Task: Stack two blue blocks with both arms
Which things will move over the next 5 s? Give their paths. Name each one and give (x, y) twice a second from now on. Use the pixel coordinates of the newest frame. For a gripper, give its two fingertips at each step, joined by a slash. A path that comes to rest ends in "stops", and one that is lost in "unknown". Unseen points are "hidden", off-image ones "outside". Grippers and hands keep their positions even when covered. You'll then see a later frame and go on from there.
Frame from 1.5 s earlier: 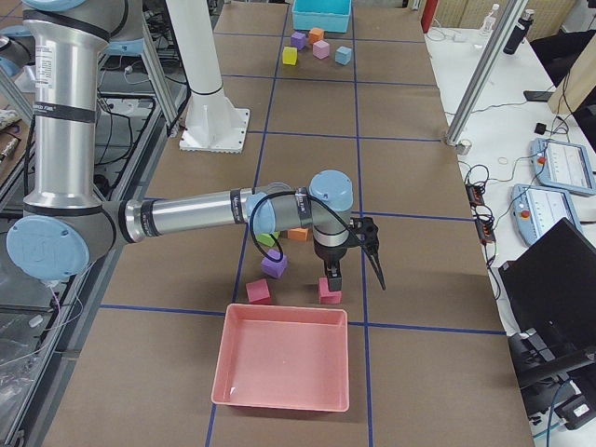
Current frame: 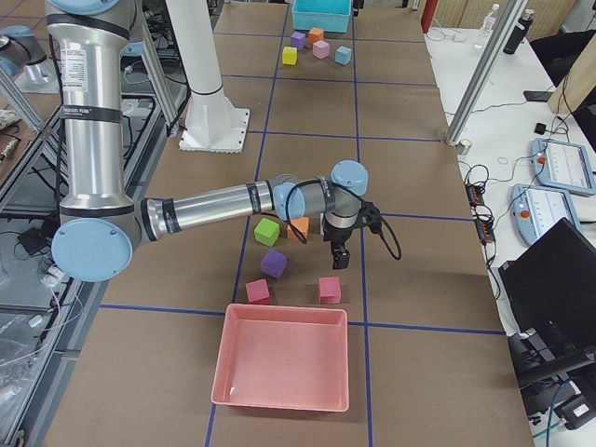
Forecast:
light blue block: (330, 223) (330, 223) (330, 223) (330, 223) (330, 223) (330, 223) (330, 223) (330, 223) (330, 223) (331, 213) (334, 190)
robot's left gripper: (361, 9)/(356, 17) (363, 18)/(356, 26) (366, 25)/(359, 33) (362, 29)/(355, 37) (357, 35)/(350, 43) stops
robot's right gripper: (330, 237)/(338, 262) (341, 206)/(344, 229) (343, 191)/(345, 212) (340, 194)/(341, 214) (338, 203)/(339, 224) (336, 204)/(336, 224) (332, 208)/(334, 228) (329, 211)/(330, 229) (328, 214)/(329, 231) (328, 216)/(330, 228) (332, 201)/(333, 212)

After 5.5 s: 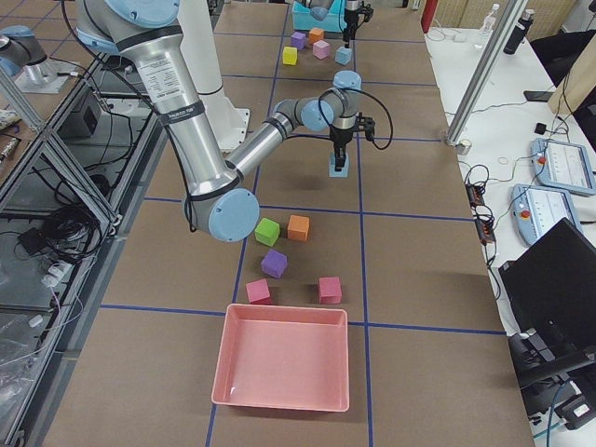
light blue block: (338, 166) (330, 140) (327, 135) (324, 132) (321, 130) (319, 128) stops
robot's left gripper: (352, 39)/(346, 47) (350, 44)/(344, 53) (346, 50)/(341, 58) (344, 50)/(338, 58) (343, 52)/(338, 59) (342, 54)/(339, 59) (343, 53)/(341, 57) (345, 51)/(343, 55) (349, 49)/(348, 54) (347, 61)/(348, 66) (339, 80)/(339, 86)
robot's right gripper: (336, 160)/(337, 170) (329, 133)/(329, 143) (324, 124)/(323, 132) (322, 124)/(321, 132) (321, 127)/(320, 135) (320, 123)/(318, 131) (318, 121)/(317, 129) (318, 118)/(316, 129) (322, 113)/(320, 127) (337, 118)/(335, 133) (354, 132)/(353, 149)

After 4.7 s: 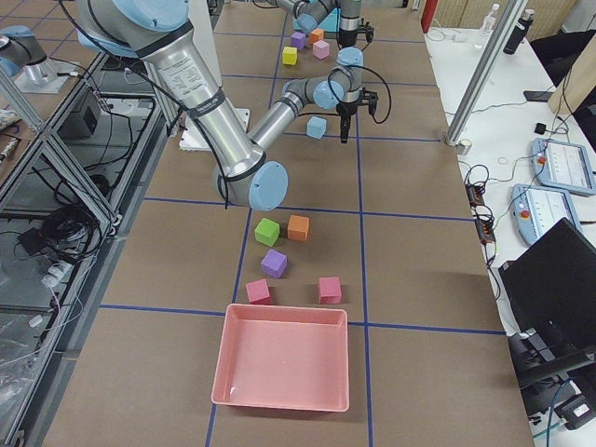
robot's left gripper: (343, 69)/(344, 74) (338, 86)/(338, 92) (331, 96)/(332, 103) (326, 105)/(325, 112) (322, 108)/(321, 115) (319, 109)/(319, 116) (320, 104)/(320, 116) (328, 97)/(327, 109) (356, 69)/(352, 79) (372, 32)/(366, 40) outside/(367, 6)
robot's right gripper: (345, 125)/(343, 141) (357, 135)/(357, 152) (359, 136)/(359, 154) (359, 136)/(359, 154) (359, 136)/(359, 154) (358, 136)/(359, 153) (357, 136)/(358, 154) (360, 135)/(361, 153) (368, 159)/(373, 179) (368, 201)/(373, 226) (364, 217)/(365, 245)

